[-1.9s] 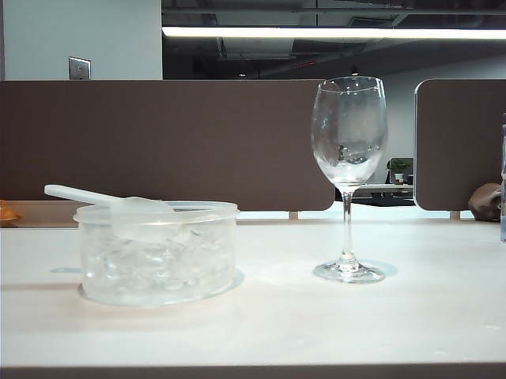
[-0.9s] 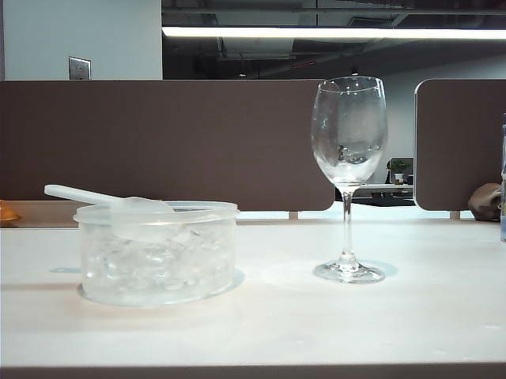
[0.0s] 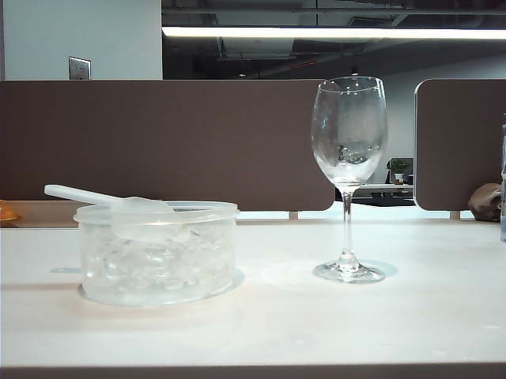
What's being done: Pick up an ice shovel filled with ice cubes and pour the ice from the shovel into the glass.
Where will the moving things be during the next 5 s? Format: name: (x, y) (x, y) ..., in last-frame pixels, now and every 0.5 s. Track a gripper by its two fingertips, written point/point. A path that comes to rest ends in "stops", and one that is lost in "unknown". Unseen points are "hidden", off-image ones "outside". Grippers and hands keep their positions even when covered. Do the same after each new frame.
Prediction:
robot's left gripper: outside outside outside outside outside outside/(2, 122) (10, 173)/(21, 159) (6, 180)/(15, 165) (22, 190)/(31, 169) (43, 206)/(54, 182) (51, 211)/(61, 187)

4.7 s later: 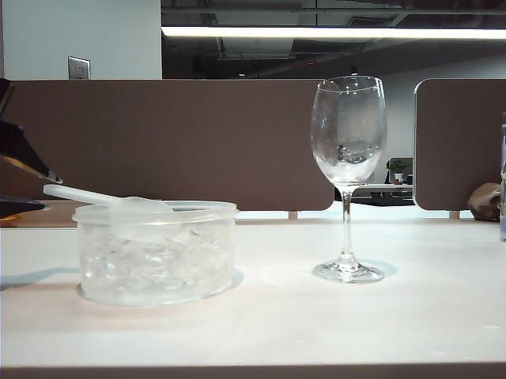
white plastic ice shovel: (119, 212) (119, 212) (119, 212) (118, 212) (115, 214) (118, 208) (123, 192) (129, 162) (132, 127) (140, 104) (150, 93)
portion of ice cubes: (158, 227) (158, 227) (158, 227) (157, 228) (156, 228) (158, 220) (164, 203) (171, 166) (173, 128) (179, 104) (189, 93)
robot's left gripper: (49, 211)/(59, 187) (51, 211)/(62, 187) (67, 212)/(77, 188) (69, 208)/(76, 191) (73, 209)/(76, 200) (77, 204)/(79, 201) (85, 190)/(86, 187) (89, 165)/(89, 162) (89, 139)/(89, 136) (101, 106)/(101, 103) (105, 109)/(105, 106)

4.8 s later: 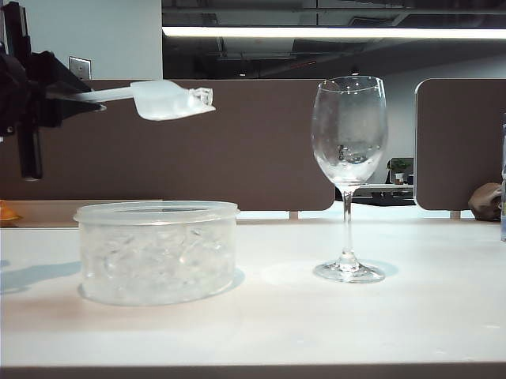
white plastic ice shovel: (144, 100) (158, 83) (172, 66) (195, 49) (218, 28) (235, 19) (249, 24) (256, 31) (256, 35) (281, 42) (286, 52)
portion of ice cubes: (183, 100) (197, 85) (211, 69) (234, 52) (258, 30) (274, 22) (288, 28) (295, 36) (295, 42) (319, 50) (327, 68)
robot's left gripper: (103, 110)/(103, 107) (109, 95)/(109, 92) (135, 69)/(135, 66) (158, 47)/(158, 44) (176, 36)/(175, 33) (190, 23)/(190, 20) (202, 23)/(202, 20) (210, 31)/(210, 28) (214, 32)/(214, 29) (239, 46)/(239, 43) (243, 40)/(244, 37)

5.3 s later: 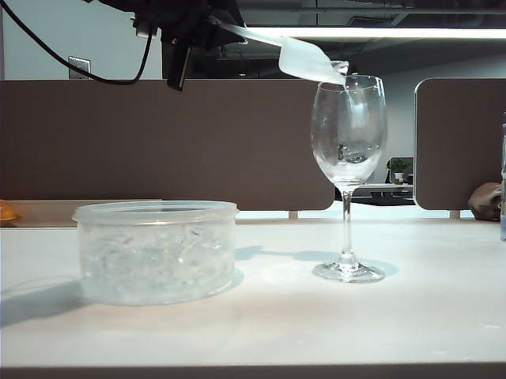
white plastic ice shovel: (286, 54) (284, 58) (261, 29) (198, 38) (158, 118) (140, 178) (133, 200) (126, 212) stops
portion of ice cubes: (330, 76) (352, 164) stops
robot's left gripper: (247, 37)/(248, 34) (249, 41)/(250, 38) (225, 18)/(225, 15) (161, 42)/(160, 39) (116, 138)/(116, 136) (99, 180)/(99, 177) (92, 192)/(97, 179) (78, 213)/(92, 185) (54, 180)/(55, 177) (59, 126)/(60, 124) (14, 107)/(15, 107)

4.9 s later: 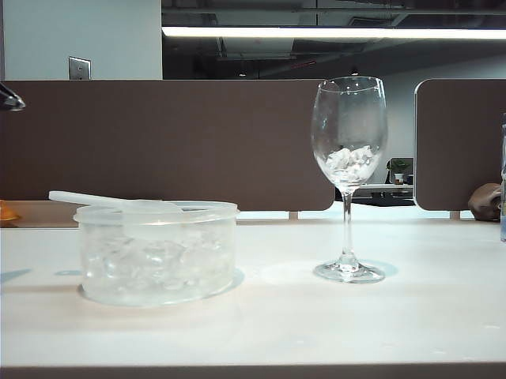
robot's left gripper: (17, 107)/(18, 106) (2, 98)/(3, 98) outside outside outside outside outside stops

